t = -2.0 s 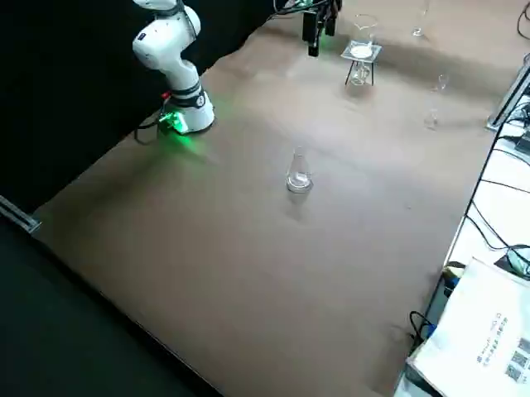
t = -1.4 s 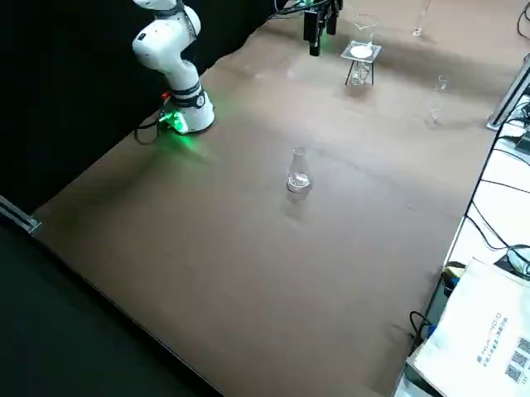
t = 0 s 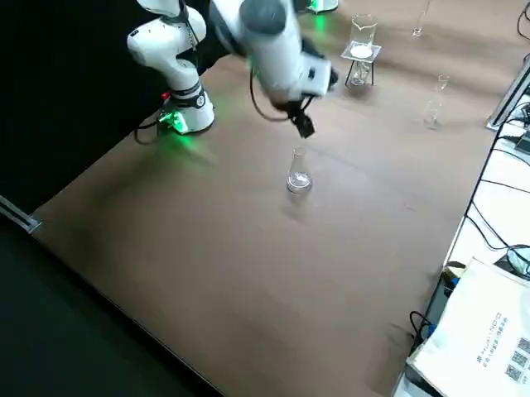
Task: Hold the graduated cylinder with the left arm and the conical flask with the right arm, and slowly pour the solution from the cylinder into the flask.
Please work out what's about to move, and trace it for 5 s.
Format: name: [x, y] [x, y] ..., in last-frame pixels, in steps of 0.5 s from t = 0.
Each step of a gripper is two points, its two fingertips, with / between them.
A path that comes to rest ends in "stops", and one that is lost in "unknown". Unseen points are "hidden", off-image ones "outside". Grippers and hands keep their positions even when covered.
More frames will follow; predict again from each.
robot's left gripper: outside outside outside outside outside outside outside/[443, 5] outside/[438, 2] outside outside/[434, 4] outside/[434, 5]
robot's right gripper: [303, 135]/[283, 110] [305, 152]/[279, 135] [306, 159]/[280, 144] [303, 166]/[279, 151] [307, 164]/[282, 153] [312, 159]/[291, 151] [311, 158]/[292, 151] [310, 157]/[293, 151] stops

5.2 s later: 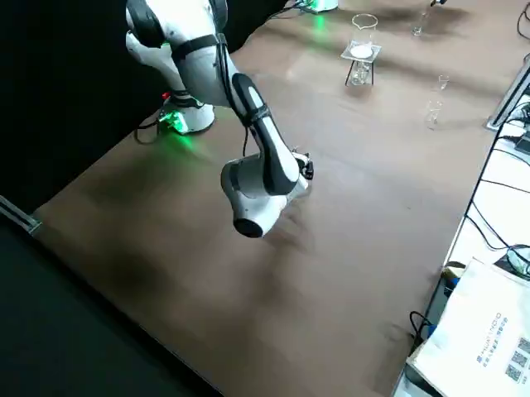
glass conical flask: [299, 172] [302, 158] [305, 144] [308, 129] [319, 108] [325, 95] [332, 82] [336, 73] [335, 72] [339, 63] [342, 53]
glass graduated cylinder: [422, 15] [422, 15] [422, 15] [422, 15] [423, 12] [428, 8] [433, 3] [436, 0] hidden hidden hidden
robot's left gripper: outside/[434, 5] [420, 2]/[431, 6] [422, 3]/[429, 5] [424, 3]/[430, 5] [425, 2]/[431, 4] outside outside outside outside outside outside
robot's right gripper: [307, 156]/[296, 153] [310, 149]/[299, 145] [313, 129]/[301, 125] [324, 105]/[311, 100] [333, 86]/[320, 82] [341, 66]/[328, 63] [348, 54]/[334, 51] [348, 49]/[335, 46] [348, 49]/[335, 46] [352, 39]/[340, 35] [357, 28]/[345, 24]

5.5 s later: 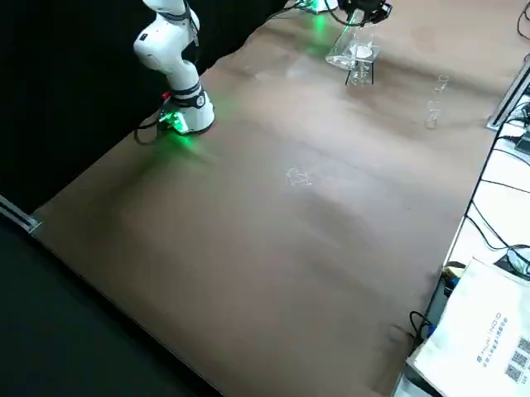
glass conical flask: [345, 45] [347, 39] [349, 33] [351, 27] [349, 22] [349, 23] [349, 23] [348, 22] [345, 21] stops
robot's left gripper: outside outside outside/[394, 2] [388, 2]/[395, 5] [386, 5]/[393, 7] [388, 4]/[395, 7] [388, 3]/[395, 6] [388, 2]/[395, 4] stops
robot's right gripper: [362, 24]/[349, 19] [363, 21]/[351, 16] [365, 16]/[354, 11] [367, 11]/[356, 5] [366, 6]/[355, 0] [366, 6]/[356, 1] [366, 8]/[355, 2] [364, 5]/outside [362, 4]/outside stops

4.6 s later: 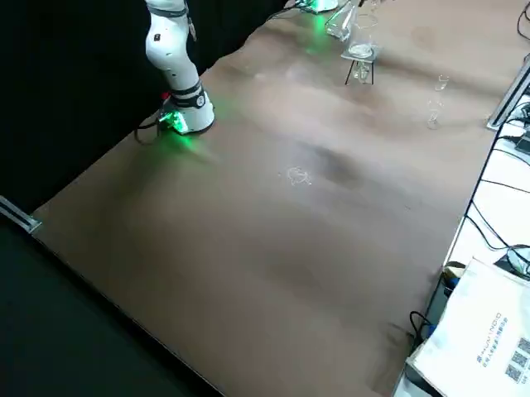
glass graduated cylinder: hidden hidden hidden hidden hidden hidden [432, 5] [432, 8] [431, 13] [431, 18] [431, 20]
robot's left gripper: outside/[396, 1] outside/[396, 0] outside/[393, 0] outside/[395, 2] outside outside outside/[434, 0] outside/[444, 2] [437, 3]/[444, 5] [434, 8]/[441, 11] [433, 11]/[439, 14]
robot's right gripper: [361, 4]/outside [361, 3]/outside [361, 4]/outside [360, 5]/[350, 0] [360, 9]/[351, 4] [362, 7]/[352, 3] [362, 9]/[352, 5] [363, 11]/[353, 7] stops

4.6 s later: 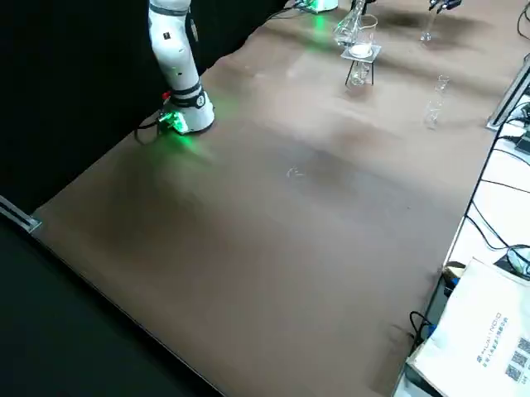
robot's left gripper: [434, 9]/[440, 12] [432, 11]/[439, 14] [430, 9]/[445, 14] [431, 7]/[449, 13] outside outside outside outside outside outside outside

